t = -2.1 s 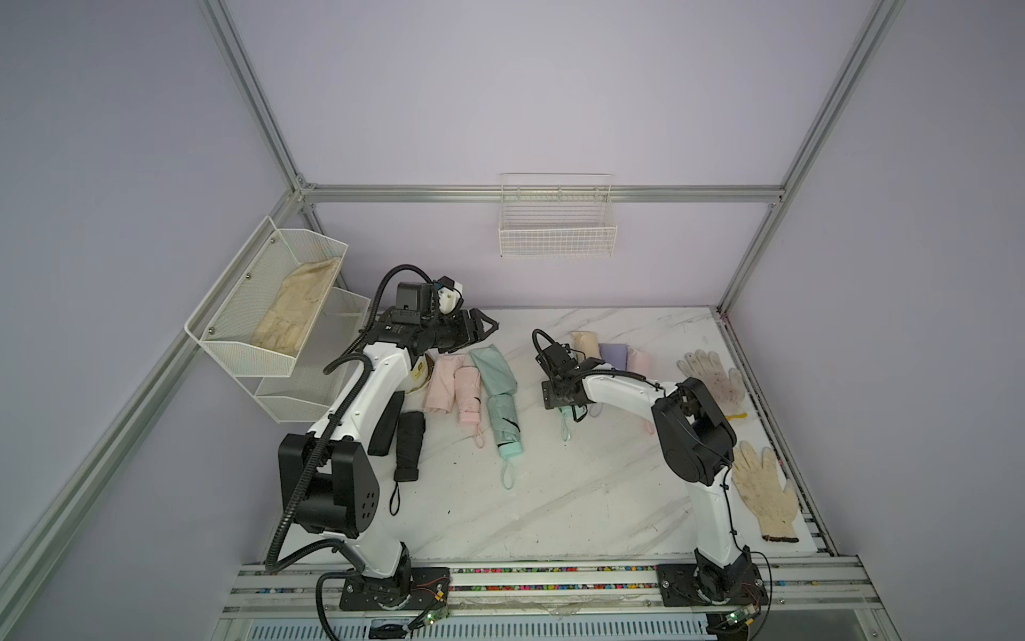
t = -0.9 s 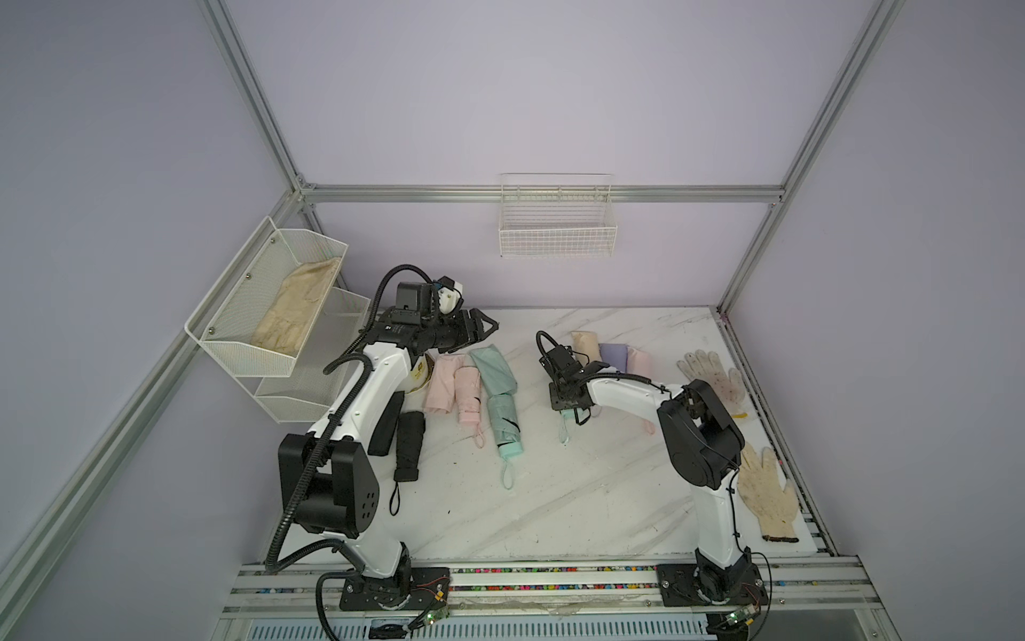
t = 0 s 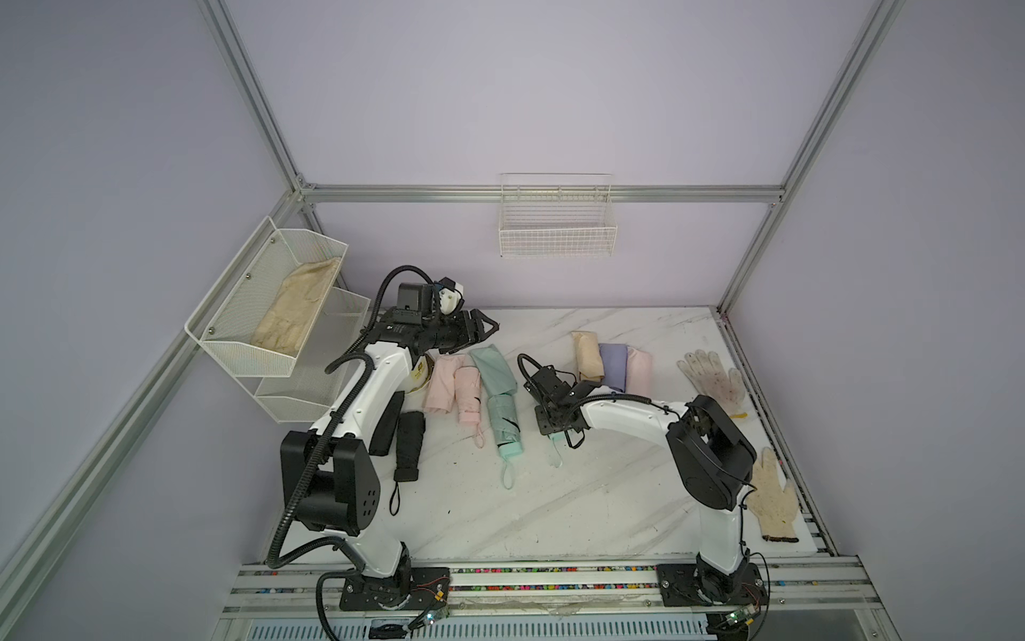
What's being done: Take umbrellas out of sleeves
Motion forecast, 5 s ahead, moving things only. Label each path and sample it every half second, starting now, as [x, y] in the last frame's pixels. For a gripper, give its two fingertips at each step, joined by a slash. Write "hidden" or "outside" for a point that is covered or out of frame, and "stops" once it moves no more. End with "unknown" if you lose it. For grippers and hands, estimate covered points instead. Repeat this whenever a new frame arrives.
robot's left gripper: [478, 335]/[497, 326] [480, 334]/[499, 325] [482, 336]/[500, 326] [483, 338]/[501, 328] [490, 347]/[508, 337] [508, 365]/[527, 357] [511, 375]/[530, 367] [512, 373]/[530, 365] [523, 378]/[542, 371] [527, 385]/[546, 378] [527, 386]/[545, 378]
robot's right gripper: [544, 420]/[562, 416] [546, 425]/[574, 419] [563, 437]/[594, 435] [562, 459]/[591, 461] [544, 414]/[573, 416] [549, 405]/[577, 406] [557, 380]/[584, 383] [556, 390]/[580, 395] [559, 404]/[581, 412] [563, 416]/[587, 422] [567, 421]/[592, 427]

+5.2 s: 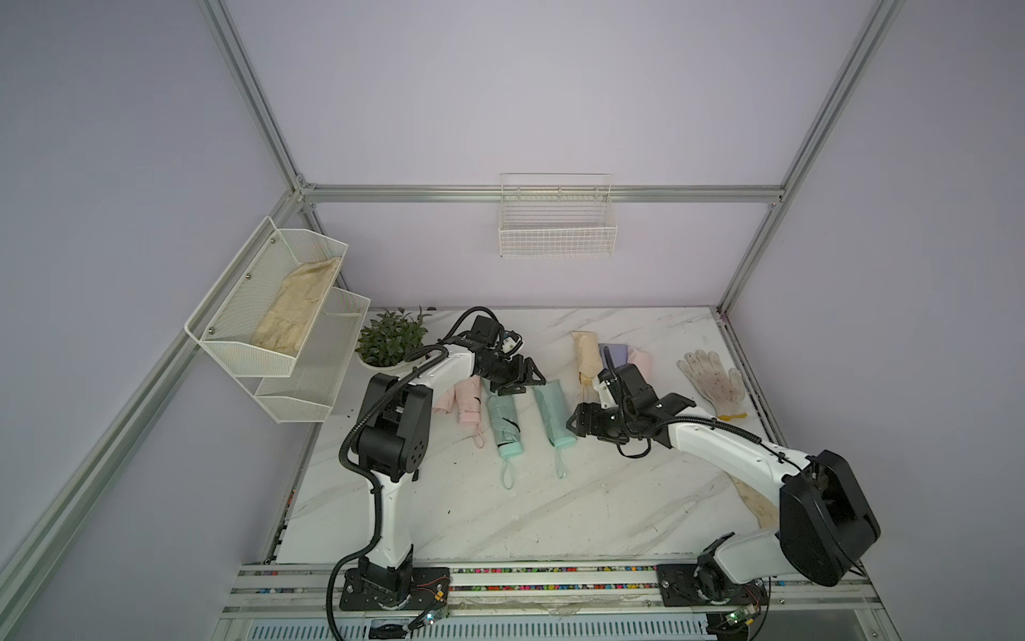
robot's right gripper: [567, 426]/[591, 432] [543, 455]/[570, 453] [553, 463]/[568, 463] [555, 469]/[569, 468] [561, 469]/[564, 469] [566, 468]/[567, 468] [577, 469]/[577, 469] [578, 466]/[578, 466] [576, 467]/[577, 467] [576, 476]/[576, 476] [564, 475]/[565, 475]

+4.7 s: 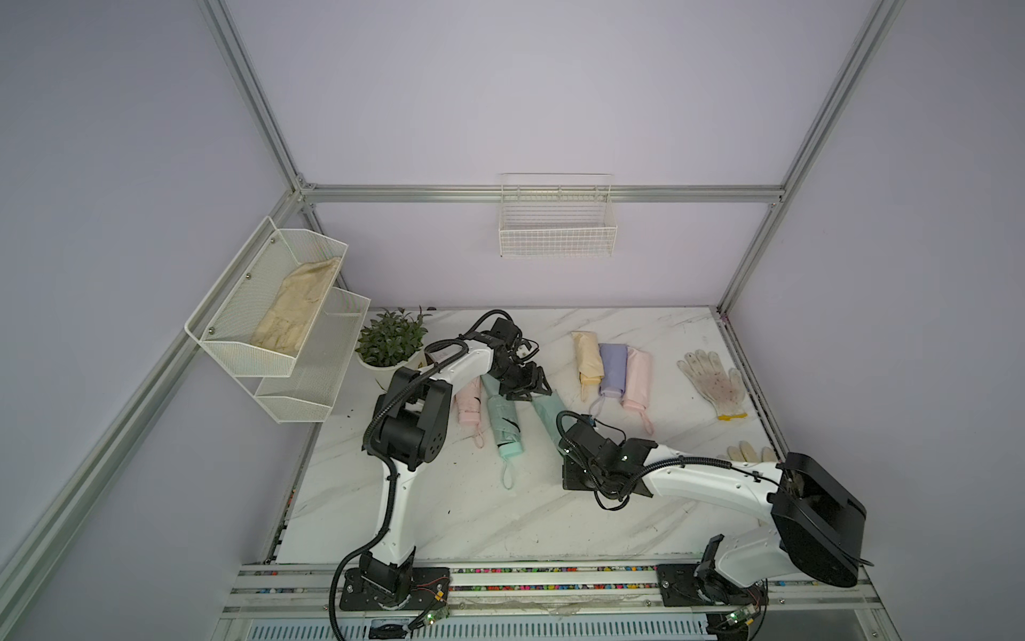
mint green folded umbrella: [561, 426] [561, 428] [561, 429] [561, 430] [562, 432] [562, 434] [564, 440] [565, 447] [571, 455] [574, 462] [575, 469]
robot's right gripper: [569, 475]/[570, 475] [564, 475]/[565, 475] [565, 475]/[565, 475] [565, 475]/[565, 475] [564, 475]/[565, 475] [572, 479]/[573, 479] [577, 488]/[578, 488] [577, 496]/[577, 496] [584, 502]/[585, 502] [589, 509]/[590, 509] [589, 519]/[589, 519]

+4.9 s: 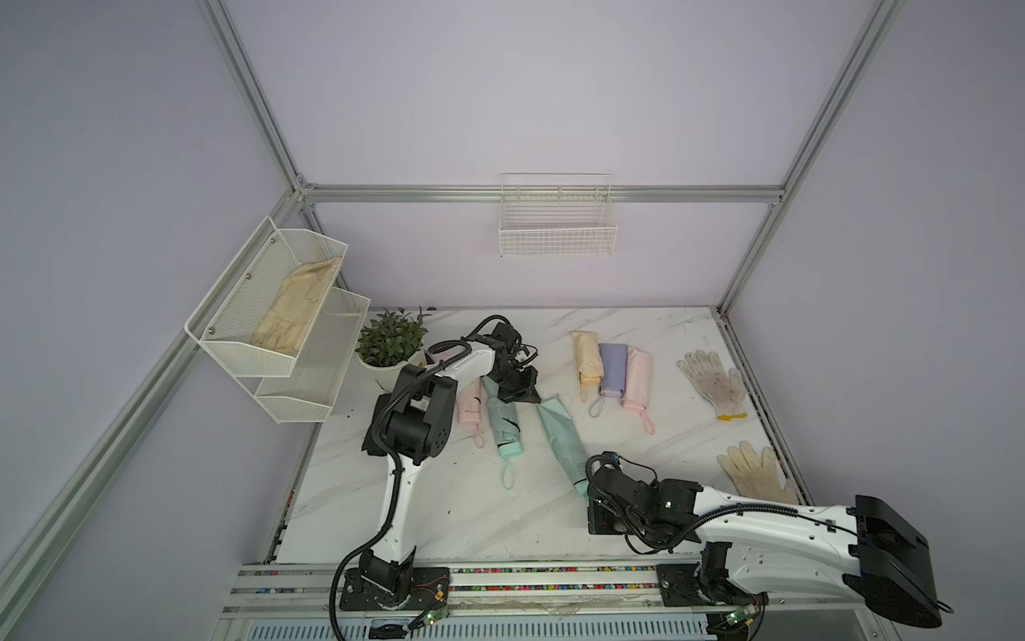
mint green folded umbrella: [575, 468] [577, 473] [578, 477] [577, 476] [577, 475] [577, 474] [575, 469] [565, 452] [549, 433] stops
mint green umbrella sleeve: [561, 428] [557, 423] [553, 414] [549, 394] [545, 374] [541, 365] stops
robot's left gripper: [539, 400]/[540, 400] [539, 400]/[539, 400] [529, 385]/[530, 385] [531, 346]/[532, 346] [523, 340]/[524, 340] [514, 338]/[534, 329] [506, 326]/[528, 317] [511, 341]/[534, 334] [532, 356]/[554, 349] [553, 356]/[573, 351] [553, 360]/[573, 355]
robot's right gripper: [590, 517]/[590, 517] [585, 518]/[586, 518] [579, 506]/[595, 506] [575, 492]/[593, 491] [578, 491]/[596, 491] [579, 495]/[599, 494] [581, 511]/[601, 510] [558, 463]/[576, 463] [579, 423]/[597, 425] [588, 387]/[600, 389] [582, 388]/[589, 389]

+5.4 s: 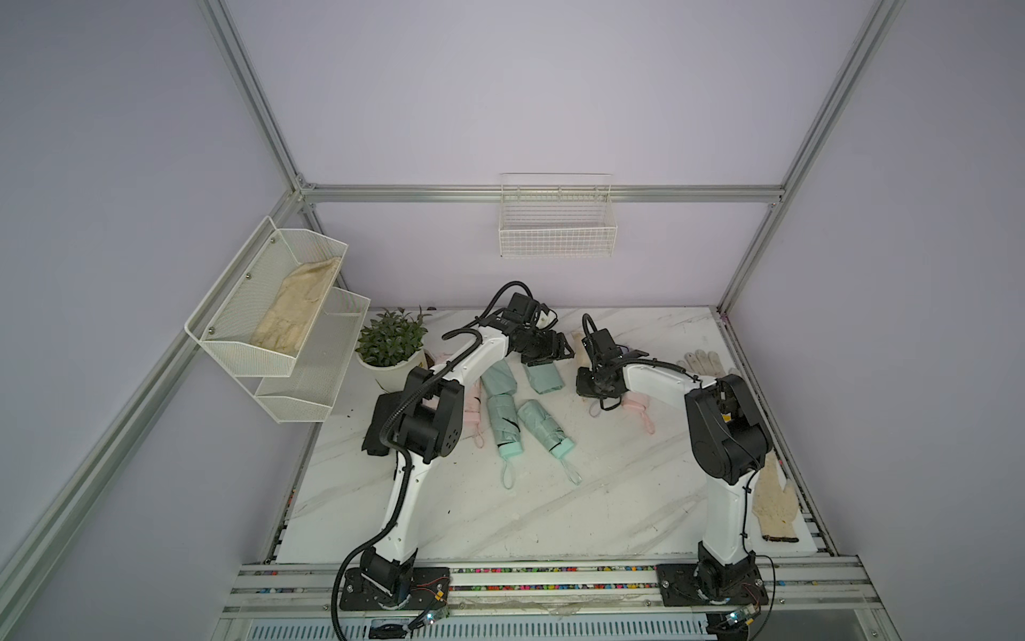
beige folded umbrella: [588, 361] [587, 362] [585, 364] [586, 372] [590, 389] [594, 405] [597, 413] stops
beige umbrella sleeve: [588, 356] [587, 358] [585, 359] [586, 367] [589, 384] [591, 400] [593, 408] stops
robot's left gripper: [554, 359]/[574, 354] [555, 359]/[574, 354] [555, 359]/[574, 354] [553, 366]/[572, 361] [553, 367]/[572, 362] [567, 375]/[584, 372] [566, 387]/[574, 386] [562, 392]/[575, 390] [566, 397]/[571, 396] [570, 394]/[570, 394] [564, 390]/[565, 390]
robot's right gripper: [584, 388]/[588, 389] [584, 392]/[588, 392] [586, 395]/[586, 395] [586, 416]/[587, 416] [598, 430]/[599, 430] [609, 443]/[609, 444] [612, 449]/[612, 449] stops

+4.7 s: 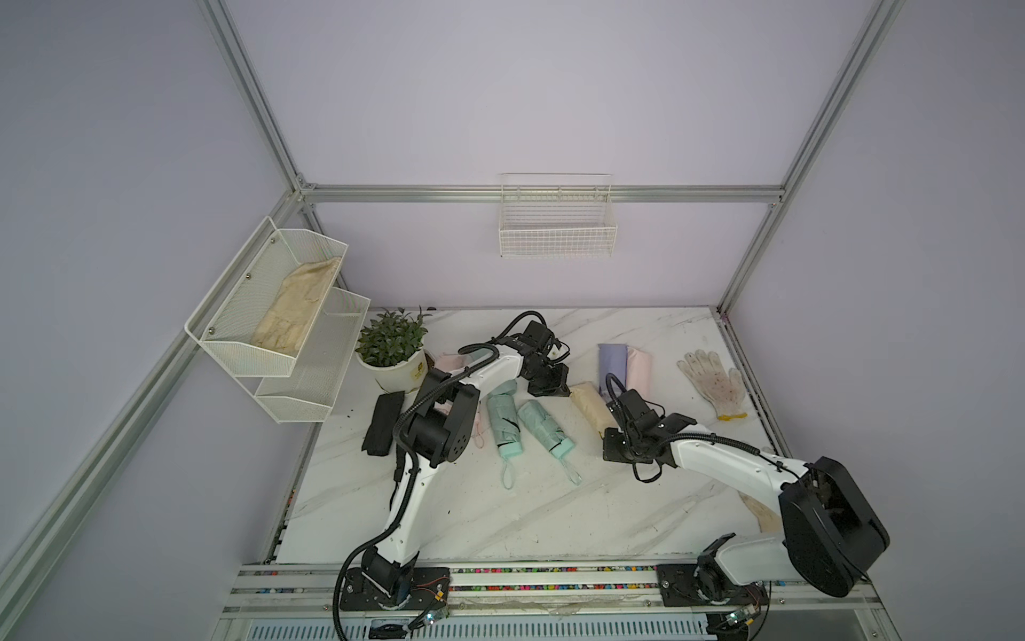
beige umbrella sleeve: [594, 409] [599, 418] [599, 418] [598, 416] [596, 414] [593, 409] [590, 404] [587, 398] [585, 393] [586, 388] [585, 378]
robot's left gripper: [569, 393]/[569, 393] [565, 383]/[566, 383] [568, 393]/[578, 391] [578, 398]/[579, 398] [574, 393]/[575, 393] [572, 371]/[573, 371] [574, 369]/[575, 369] [573, 367]/[574, 367] [572, 358]/[573, 358] [576, 358]/[577, 357] [576, 343]/[576, 342]

